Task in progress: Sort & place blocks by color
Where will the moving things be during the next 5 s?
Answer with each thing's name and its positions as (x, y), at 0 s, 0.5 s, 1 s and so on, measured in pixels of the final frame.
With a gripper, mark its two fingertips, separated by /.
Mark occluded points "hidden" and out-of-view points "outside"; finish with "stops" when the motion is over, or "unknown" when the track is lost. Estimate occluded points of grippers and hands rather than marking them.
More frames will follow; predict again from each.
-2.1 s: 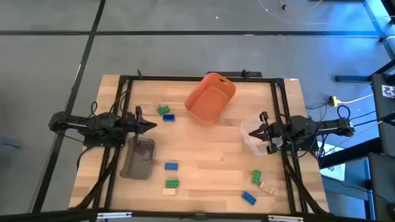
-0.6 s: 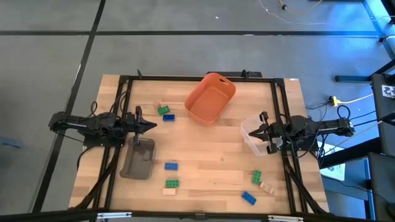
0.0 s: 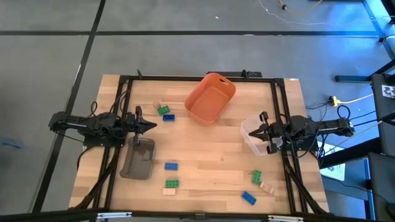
robot's left gripper: (157, 125)/(157, 125) (157, 125)/(157, 125) (157, 125)/(157, 125) (157, 125)/(157, 125) (157, 125)/(157, 125) (157, 125)/(157, 125) (157, 125)/(157, 125) (157, 123)/(157, 123) (153, 101)/(156, 108) (151, 96)/(160, 101) (153, 99)/(162, 105)

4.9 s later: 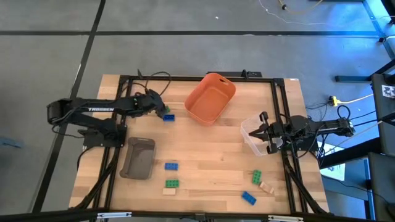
robot's left gripper: (153, 100)/(162, 105) (153, 100)/(161, 107) (155, 102)/(161, 108) (156, 103)/(159, 106) (159, 99)/(161, 102) (153, 136)/(153, 141) (144, 157)/(144, 162) (141, 157)/(141, 162) (141, 153)/(142, 162) (156, 137)/(156, 148) (180, 121)/(179, 131)

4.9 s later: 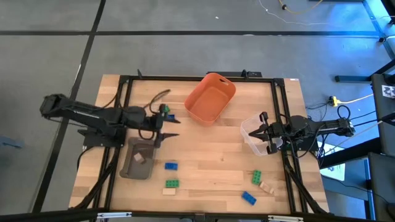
plain wooden block: (267, 187) (267, 187) (267, 187) (267, 187) (267, 187) hidden hidden hidden hidden (207, 136) (197, 135)
robot's left gripper: (181, 123)/(179, 134) (173, 117)/(173, 127) (173, 116)/(173, 126) (173, 114)/(173, 124) (173, 114)/(173, 125) (172, 112)/(173, 122) (172, 112)/(173, 122) (172, 112)/(173, 122) (171, 112)/(172, 122) (172, 119)/(170, 129) (179, 118)/(180, 128)
robot's right gripper: (249, 135)/(249, 134) (253, 131)/(253, 130) (263, 118)/(262, 116) (256, 143)/(257, 140) (269, 180)/(276, 177) (266, 189)/(271, 183) (262, 191)/(267, 185) (263, 188)/(266, 184) (260, 192)/(261, 190) (214, 158)/(214, 156) (193, 138)/(193, 136)

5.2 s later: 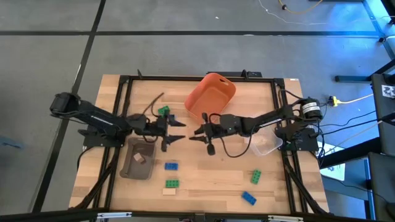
plain wooden block: (191, 134) (191, 134) (191, 134) (191, 133) (191, 133) (191, 132) (190, 131) (188, 131) (170, 136) (154, 152) (150, 157)
robot's left gripper: (186, 126)/(186, 137) (193, 129)/(193, 139) (193, 129)/(193, 139) (193, 131)/(193, 138) (193, 133)/(193, 135) (192, 132)/(192, 135) (191, 132)/(191, 134) (189, 132)/(189, 134) (171, 139)/(171, 141) (154, 155)/(154, 157) (149, 160)/(148, 161)
robot's right gripper: (190, 139)/(189, 136) (190, 140)/(189, 138) (189, 139)/(189, 136) (189, 139)/(189, 137) (189, 139)/(189, 134) (189, 139)/(189, 134) (189, 141)/(188, 132) (198, 141)/(197, 127) (212, 137)/(212, 122) stops

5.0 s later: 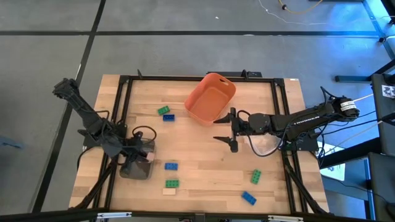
robot's left gripper: (149, 160)/(148, 161) (141, 158)/(140, 160) (146, 153)/(145, 155) (141, 145)/(141, 147) (143, 150)/(143, 152) (143, 145)/(143, 152) (147, 146)/(147, 153) (163, 147)/(162, 154) (173, 164)/(171, 172) (170, 192)/(166, 200) (172, 188)/(170, 196)

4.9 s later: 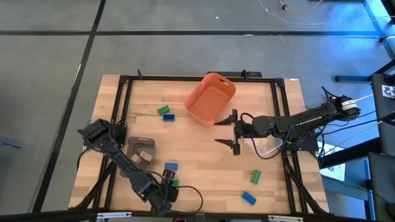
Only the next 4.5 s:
robot's left gripper: (174, 189)/(171, 196) (169, 187)/(167, 194) (165, 188)/(163, 193) (173, 165)/(171, 171) (185, 130)/(184, 136) (182, 131)/(182, 136) (182, 132)/(182, 137) (182, 136)/(181, 141) (182, 133)/(181, 138) (169, 140)/(168, 145)

